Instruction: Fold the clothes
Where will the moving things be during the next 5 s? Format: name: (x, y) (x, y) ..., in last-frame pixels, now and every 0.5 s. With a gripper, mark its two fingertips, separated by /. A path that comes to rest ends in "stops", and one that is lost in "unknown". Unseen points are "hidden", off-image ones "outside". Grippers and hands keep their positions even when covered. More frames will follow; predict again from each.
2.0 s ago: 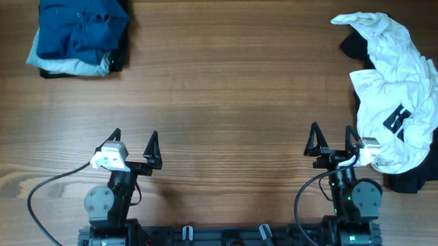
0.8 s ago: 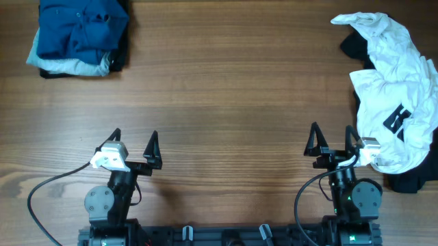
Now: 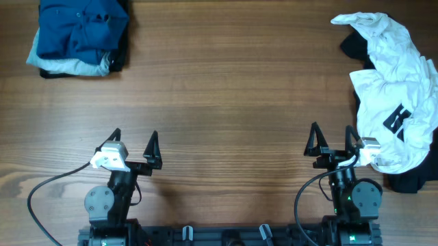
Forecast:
white T-shirt with black print: (393, 94) (393, 94) (393, 94) (393, 94) (393, 94) (393, 94) (393, 94) (393, 94) (393, 92) (371, 88) (280, 100)
robot's left gripper: (120, 129)/(154, 132) (120, 129)/(154, 132) (120, 129)/(154, 132) (120, 129)/(154, 132) (123, 126)/(157, 132) (109, 87)/(146, 86) (118, 72)/(151, 65) (122, 74)/(154, 67) (126, 74)/(150, 69) (114, 60)/(138, 56) (58, 78)/(86, 65)
robot's right gripper: (315, 124)/(347, 126) (315, 124)/(347, 126) (315, 124)/(347, 126) (315, 124)/(347, 126) (321, 120)/(352, 122) (340, 57)/(383, 62) (338, 44)/(371, 54) (342, 72)/(370, 81) (362, 83)/(363, 84) (353, 31)/(354, 31) (182, 83)/(182, 83)

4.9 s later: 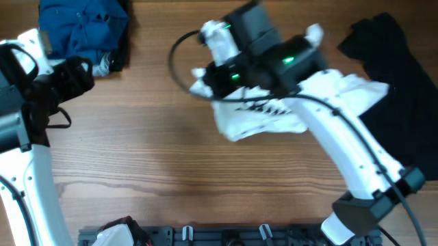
white T-shirt with black print: (285, 100) (264, 96) (243, 92) (234, 91) (230, 90) (211, 85) (199, 85) (194, 87) stops
robot's left gripper: (63, 73)/(91, 63) (57, 79)/(86, 67) (83, 76)/(113, 66) (203, 111)/(231, 124) (224, 124)/(235, 134) (152, 108)/(152, 108) (97, 114)/(131, 103) (169, 147)/(196, 144) (162, 147)/(187, 139) (168, 148)/(169, 148) (133, 78)/(133, 78)
robot's right gripper: (202, 79)/(202, 79) (149, 24)/(149, 24) (190, 16)/(223, 6) (312, 17)/(349, 21) (311, 18)/(348, 21) (306, 27)/(340, 31) (297, 44)/(328, 50) (296, 42)/(328, 48) (296, 41)/(327, 48) (296, 41)/(327, 47) (274, 51)/(302, 54)

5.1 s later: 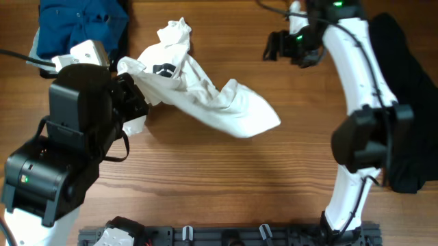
white T-shirt with black print: (192, 87) (190, 93) (188, 96) (188, 96) (188, 96) (188, 96) (231, 71) (212, 125) (231, 137) (249, 94) (238, 85)
robot's left gripper: (130, 78)/(130, 78) (135, 79)/(135, 79) (142, 83)/(142, 83) (143, 83)/(144, 83) (143, 84)/(144, 84) (143, 85)/(143, 84) (113, 46)/(113, 46) outside (53, 40)/(53, 40) outside (143, 3)/(143, 3)
robot's right gripper: (263, 59)/(288, 62) (251, 89)/(273, 90) (265, 80)/(293, 80) (259, 113)/(284, 115) (250, 131)/(271, 132) (265, 126)/(265, 126) (349, 37)/(349, 37) outside outside (369, 6)/(369, 7) (342, 13)/(343, 13)

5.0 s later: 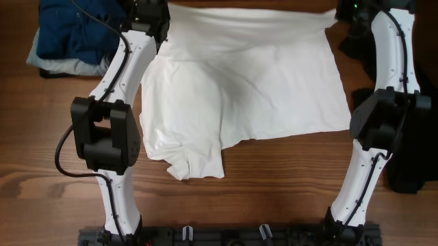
white T-shirt with black print: (238, 85) (240, 103) (240, 102) stops
robot's left gripper: (143, 3)/(143, 3) (149, 65)/(150, 65) (157, 104)/(157, 104) (141, 102)/(165, 98) (111, 99)/(150, 84) (174, 171)/(205, 163) (179, 185)/(202, 178) (179, 178)/(179, 178) (191, 153)/(191, 153) (191, 149)/(191, 149) (191, 149)/(191, 149)
robot's right gripper: (342, 13)/(343, 13) (350, 49)/(350, 49) (343, 66)/(344, 66) (333, 68)/(353, 75) (370, 45)/(398, 56) (340, 104)/(364, 115) (339, 100)/(363, 111) (338, 101)/(362, 112) (327, 109)/(346, 120) (329, 114)/(345, 125) (344, 126)/(345, 127)

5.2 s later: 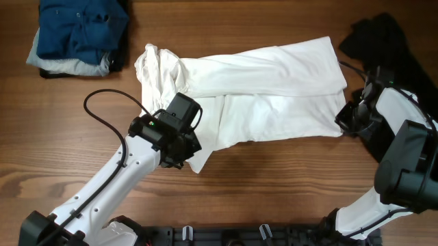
white T-shirt with black print: (241, 100) (244, 106) (248, 113) (246, 114) (246, 113) (246, 113) (246, 113) (246, 113) (246, 113) (249, 113) (252, 111)
robot's left gripper: (187, 151)/(187, 151) (157, 135)/(157, 135) (170, 108)/(170, 108) (156, 110)/(182, 93) (148, 106)/(177, 92) stops
robot's right gripper: (344, 132)/(344, 132) (377, 118)/(377, 119) (372, 113)/(372, 113) (346, 103)/(365, 116) (371, 108)/(372, 109) (368, 116)/(368, 116) (398, 117)/(401, 124) (358, 85)/(378, 101) (343, 114)/(363, 127) (346, 118)/(346, 118) (334, 97)/(335, 97)

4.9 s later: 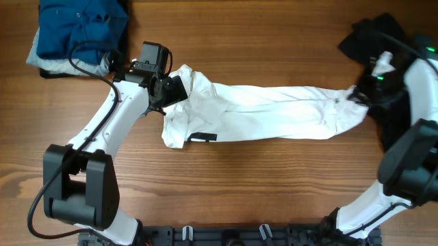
white T-shirt with black print: (255, 111) (233, 111) (231, 111) (231, 111) (231, 111) (231, 111) (231, 111) (230, 111) (216, 111) (223, 110) (240, 109)
robot's left gripper: (150, 106)/(180, 94) (143, 106)/(173, 93) (148, 104)/(178, 94) (169, 103)/(196, 106) (160, 102)/(187, 105) (160, 104)/(181, 106) (156, 107)/(185, 109) (181, 104)/(195, 105) (167, 104)/(167, 104) (200, 97)/(200, 97) (251, 94)/(252, 94)
robot's right gripper: (348, 98)/(348, 99) (266, 96)/(266, 96) (244, 89)/(272, 92) (264, 81)/(294, 85) (265, 80)/(296, 84) (265, 80)/(296, 83) (265, 79)/(296, 83) (267, 81)/(297, 84) (269, 102)/(270, 102) (257, 111)/(257, 111) (260, 97)/(261, 97)

